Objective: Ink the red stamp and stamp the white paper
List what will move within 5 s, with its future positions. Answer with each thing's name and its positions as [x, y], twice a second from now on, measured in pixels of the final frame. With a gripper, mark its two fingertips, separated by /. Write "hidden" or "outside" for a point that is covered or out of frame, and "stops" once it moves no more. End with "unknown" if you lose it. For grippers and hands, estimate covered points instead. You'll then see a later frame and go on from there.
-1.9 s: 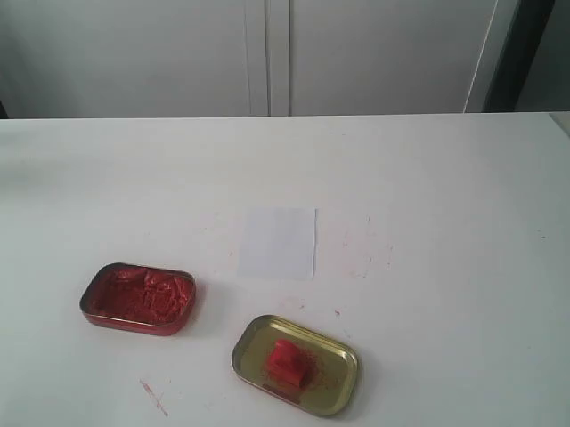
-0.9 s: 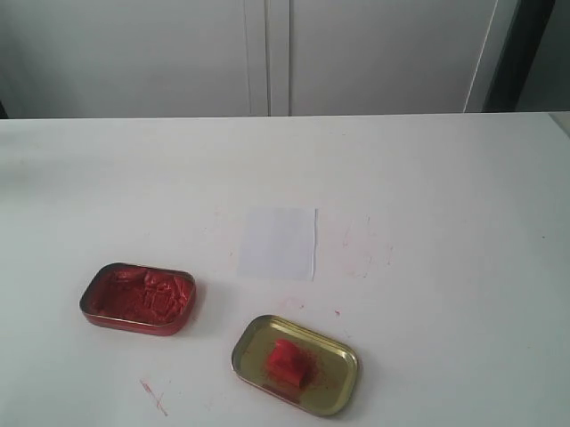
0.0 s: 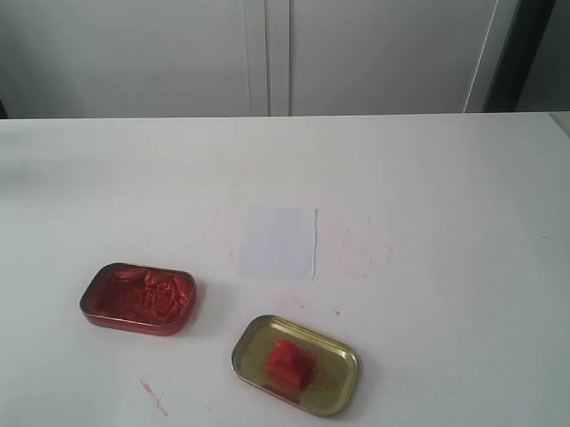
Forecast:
robot's right gripper: outside outside outside outside outside [537, 311]/[537, 311] [467, 287]/[467, 287] [381, 277]/[381, 277] [310, 302]/[310, 302] [281, 340]/[281, 340] [282, 356]/[295, 327]

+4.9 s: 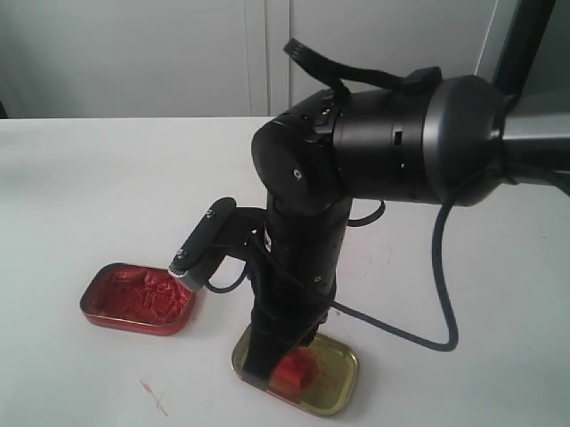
red stamp: [289, 363] [289, 363] [289, 363] [289, 363] [289, 363] [290, 365] [286, 353] [271, 318] [238, 284] [205, 270] [171, 269]
robot's right gripper: [284, 352]/[295, 327] [274, 360]/[291, 327] [283, 365]/[300, 332] [287, 370]/[304, 338] [282, 366]/[300, 335] [290, 372]/[303, 350] [291, 360]/[299, 348] [269, 323]/[278, 312] [237, 284]/[246, 274] [209, 266]/[219, 257] [176, 257]/[186, 248]

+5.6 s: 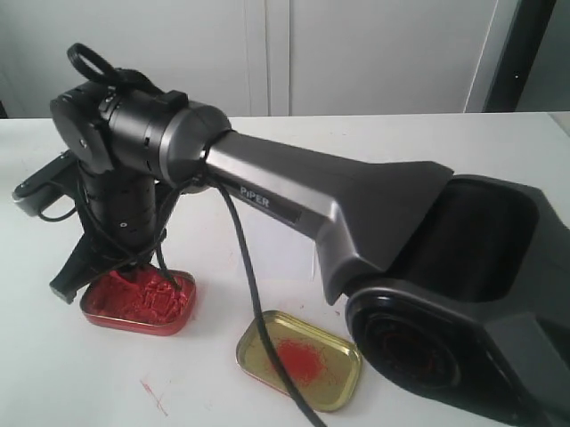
red stamp: [130, 269] [138, 285] [143, 297] [144, 300] [144, 300] [144, 300] [141, 300] [139, 289] [138, 292] [145, 298] [149, 298]
robot's right gripper: [132, 276]/[142, 267] [145, 284]/[154, 274] [152, 302]/[160, 292] [151, 312]/[159, 302] [151, 320]/[159, 310] [147, 314]/[156, 305] [141, 308]/[150, 299] [139, 287]/[148, 279] [141, 295]/[150, 288] [140, 293]/[150, 288] [141, 298]/[151, 294]

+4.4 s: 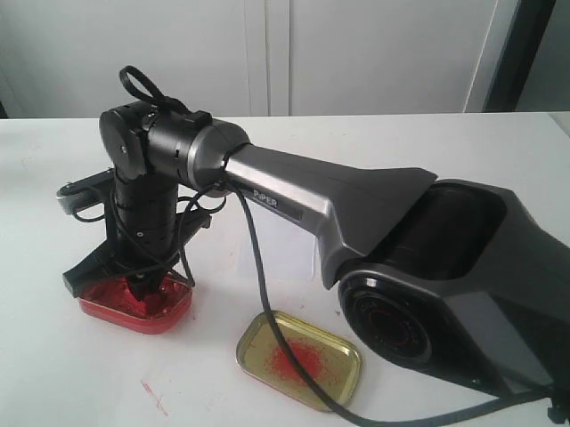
red stamp: [144, 298] [149, 298] [149, 299] [146, 293] [146, 276] [175, 249] [234, 218] [268, 225] [279, 228] [274, 228] [274, 235]
robot's right gripper: [138, 296]/[148, 291] [142, 296]/[152, 291] [142, 299]/[152, 295] [138, 289]/[148, 285] [133, 274]/[143, 270] [170, 246]/[180, 243] [229, 216]/[237, 213] [274, 224]/[282, 221] [277, 223]/[286, 220] [269, 226]/[277, 223] [276, 248]/[284, 245]

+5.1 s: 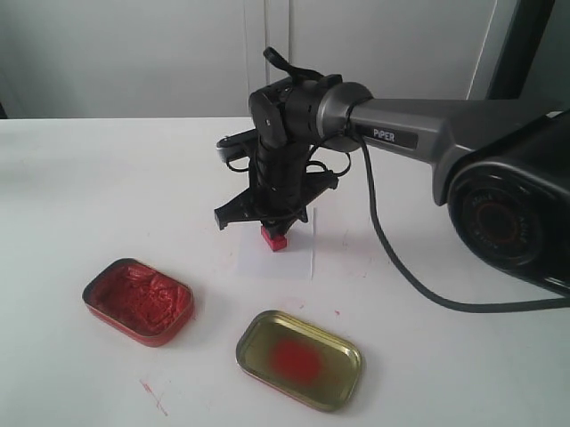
robot's right gripper: [277, 251]/[285, 248] [278, 252]/[285, 249] [278, 252]/[285, 249] [275, 243]/[283, 240] [278, 236]/[286, 233] [266, 232]/[275, 231] [270, 239]/[278, 239] [271, 243]/[279, 243] [269, 243]/[278, 244] [270, 246]/[278, 246] [275, 244]/[283, 244]

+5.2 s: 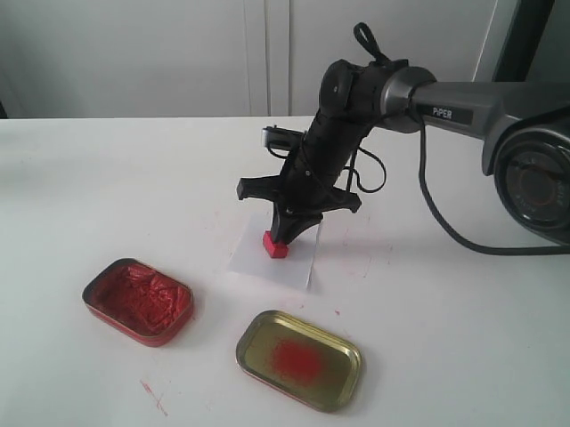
red stamp: [276, 245] [276, 245] [278, 240] [278, 230] [267, 225] [264, 223] [261, 222] [299, 239] [307, 268] [336, 276] [362, 282]
robot's right gripper: [276, 244]/[284, 245] [277, 245]/[285, 246] [279, 239]/[287, 240] [279, 227]/[288, 227] [262, 222]/[270, 224] [237, 210]/[244, 213] [257, 214]/[263, 220] [300, 231]/[306, 237] [306, 259]/[313, 265] [354, 278]/[359, 284] [363, 274]/[369, 280]

